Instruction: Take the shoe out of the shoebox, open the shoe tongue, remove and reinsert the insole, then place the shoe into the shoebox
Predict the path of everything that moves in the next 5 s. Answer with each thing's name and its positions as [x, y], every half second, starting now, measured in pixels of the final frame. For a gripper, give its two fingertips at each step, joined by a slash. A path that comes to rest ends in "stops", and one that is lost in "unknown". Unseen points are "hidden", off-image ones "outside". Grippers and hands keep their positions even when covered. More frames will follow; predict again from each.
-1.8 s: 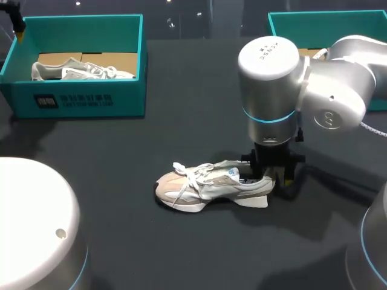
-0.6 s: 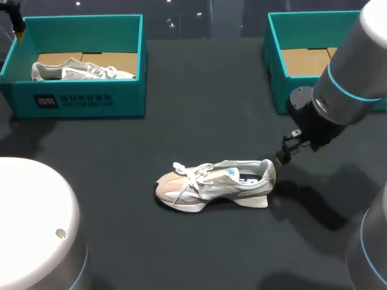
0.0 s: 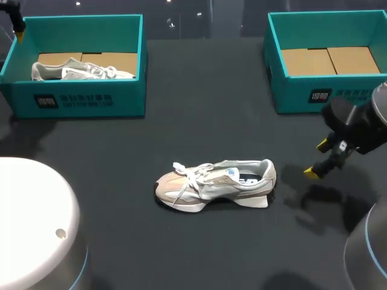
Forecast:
robot's right gripper: [307, 175]/[318, 153] [329, 187]/[332, 159] [333, 191]/[338, 165] [326, 195]/[332, 169] [307, 195]/[311, 169] [302, 196]/[305, 169] [290, 196]/[291, 169] [278, 196]/[279, 169] [267, 197]/[267, 170] [260, 199]/[260, 171] [254, 200]/[254, 173]

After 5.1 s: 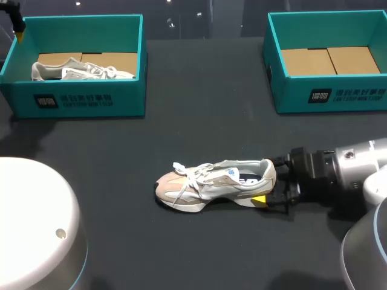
robot's left gripper: [18, 40]/outside [18, 40]/outside [18, 40]/outside [18, 40]/outside [18, 40]/outside [23, 43]/outside [50, 55]/[14, 65] [66, 58]/[40, 75] [67, 56]/[43, 74] [84, 80]/[78, 102] [95, 85]/[96, 111]

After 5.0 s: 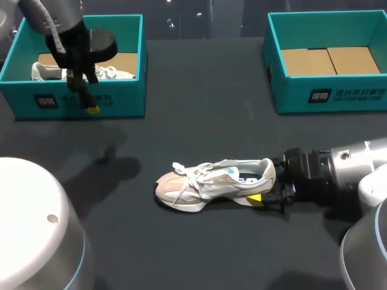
robot's left gripper: [95, 85]/[96, 111] [116, 121]/[132, 144] [118, 127]/[147, 146] [134, 149]/[171, 158] [144, 155]/[182, 164] [165, 161]/[203, 168] [177, 161]/[214, 164] [196, 162]/[232, 164] [210, 165]/[243, 167] [213, 171]/[245, 174] [213, 174]/[241, 179]

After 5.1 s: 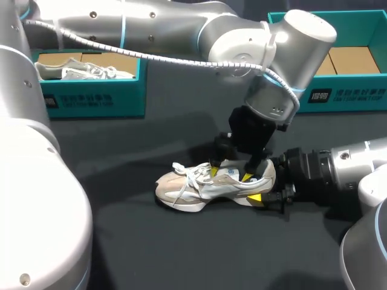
robot's left gripper: [214, 175]/[239, 180] [215, 173]/[232, 177] [212, 171]/[226, 174] [220, 172]/[221, 172] [201, 170]/[202, 171] [192, 167]/[207, 171] [208, 167]/[209, 168] [184, 166]/[185, 166] [167, 172]/[168, 172] [144, 173]/[160, 175] [157, 152]/[172, 156]

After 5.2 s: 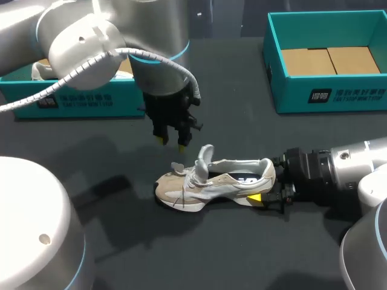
robot's left gripper: [167, 144]/[181, 149] [195, 138]/[200, 142] [207, 141]/[207, 141] [231, 157]/[231, 157] [239, 167]/[239, 167] [242, 171]/[242, 171] [245, 178]/[245, 178] [231, 184]/[231, 184] [229, 185]/[228, 192] [231, 184]/[229, 194] [231, 185]/[231, 186]

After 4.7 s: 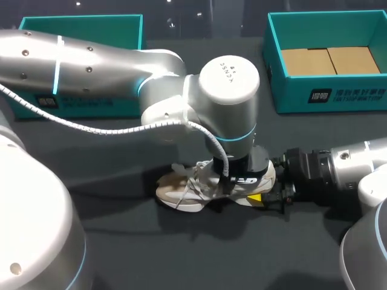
blue and black insole: [219, 184] [219, 183] [221, 177] [228, 170] [239, 166] [241, 166] [241, 166] [241, 165] [245, 162] [253, 153] [255, 150]
robot's left gripper: [230, 183]/[230, 191] [230, 184]/[230, 185] [225, 177]/[225, 177] [234, 167]/[234, 168] [252, 161]/[252, 162] [253, 155]/[254, 170] [250, 159]/[252, 173] [253, 161]/[255, 172] [260, 164]/[260, 166] [268, 155]/[268, 156] [273, 149]/[274, 150]

